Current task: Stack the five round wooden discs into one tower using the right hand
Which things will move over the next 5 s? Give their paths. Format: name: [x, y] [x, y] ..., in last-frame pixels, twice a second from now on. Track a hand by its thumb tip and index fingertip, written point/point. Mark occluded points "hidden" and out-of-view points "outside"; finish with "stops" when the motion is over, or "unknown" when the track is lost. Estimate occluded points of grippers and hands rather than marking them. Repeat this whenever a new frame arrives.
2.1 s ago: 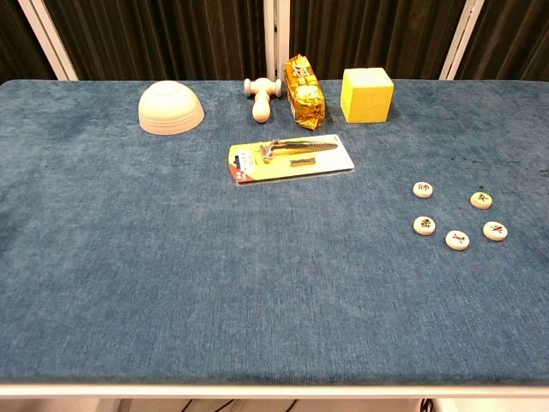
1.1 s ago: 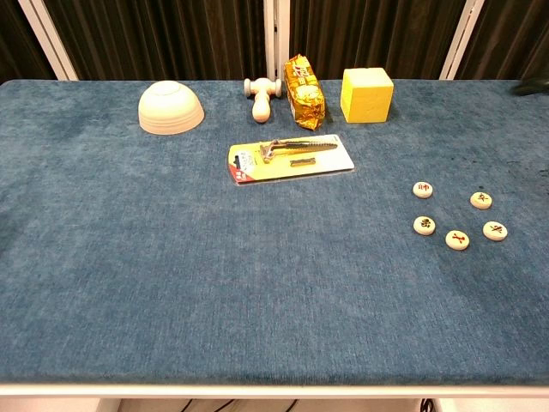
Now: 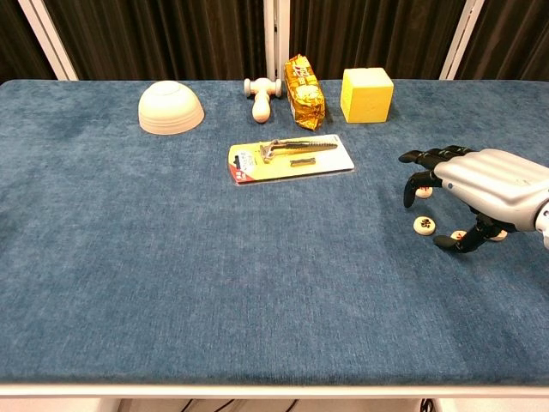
wooden disc with bold black character: [424, 226] [440, 224] [464, 220] [468, 229] [467, 233] stops
silver and black robot hand: [436, 240]/[407, 205] [450, 235]/[431, 212] [473, 231]/[457, 207] [477, 239]/[461, 218] [476, 244]/[459, 223] [475, 245]/[458, 225] [479, 242]/[455, 215] [500, 243]/[469, 211] [505, 244]/[478, 214] [501, 243]/[481, 219] [500, 242]/[484, 221]

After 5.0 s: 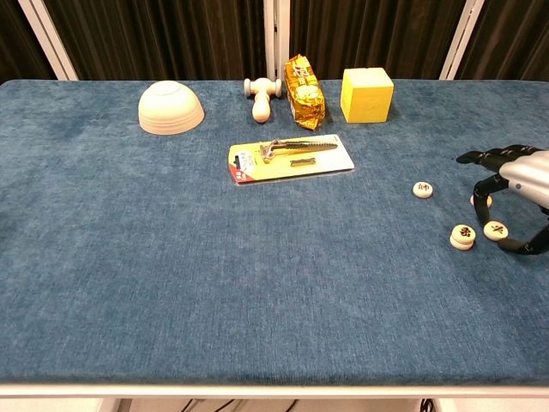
wooden disc with black character: [496, 231] [492, 216] [479, 229] [472, 228] stops
pale wooden disc with red character: [422, 190] [422, 190] [422, 190] [422, 190] [422, 190] [422, 190] [422, 190] [422, 190] [423, 190] [427, 188] [441, 172]
silver and black robot hand: [500, 243]/[485, 222] [497, 229]/[479, 207] [484, 242]/[468, 220] [477, 240]/[461, 219] [476, 236]/[457, 211] [477, 226]/[451, 193] [463, 191]/[437, 157] [433, 198]/[410, 169] [430, 200]/[413, 178] [432, 199]/[421, 181] [446, 182]/[433, 164]

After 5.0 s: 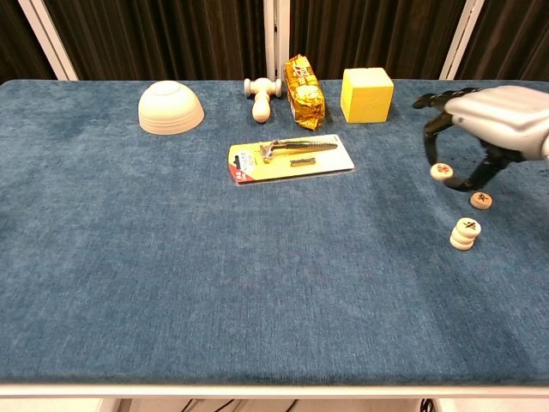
pale wooden disc with red character: [441, 172] [474, 205] [473, 220] stops
tan wooden disc with dark character: [481, 201] [481, 201] [481, 201] [481, 201] [481, 201] [481, 201] [481, 201] [481, 201] [481, 200] [482, 193] [480, 189]
silver and black robot hand: [446, 182]/[433, 164] [481, 215]/[463, 195] [481, 231]/[463, 211] [480, 233]/[460, 212] [489, 229]/[461, 203] [530, 206]/[493, 167] [505, 211]/[475, 175] [489, 211]/[468, 187] [487, 208]/[475, 191] [488, 201]/[475, 185] [488, 197]/[471, 179]

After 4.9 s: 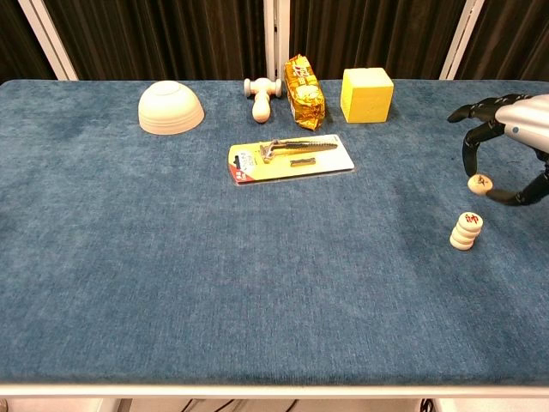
tan wooden disc with dark character: [480, 185] [477, 205] [475, 215] stops
silver and black robot hand: [489, 193]/[472, 174] [487, 215]/[467, 196] [484, 224]/[464, 206] [483, 225]/[464, 207] [492, 226]/[466, 202] [512, 231]/[469, 193] [516, 219]/[474, 206] [508, 216]/[462, 212] stops

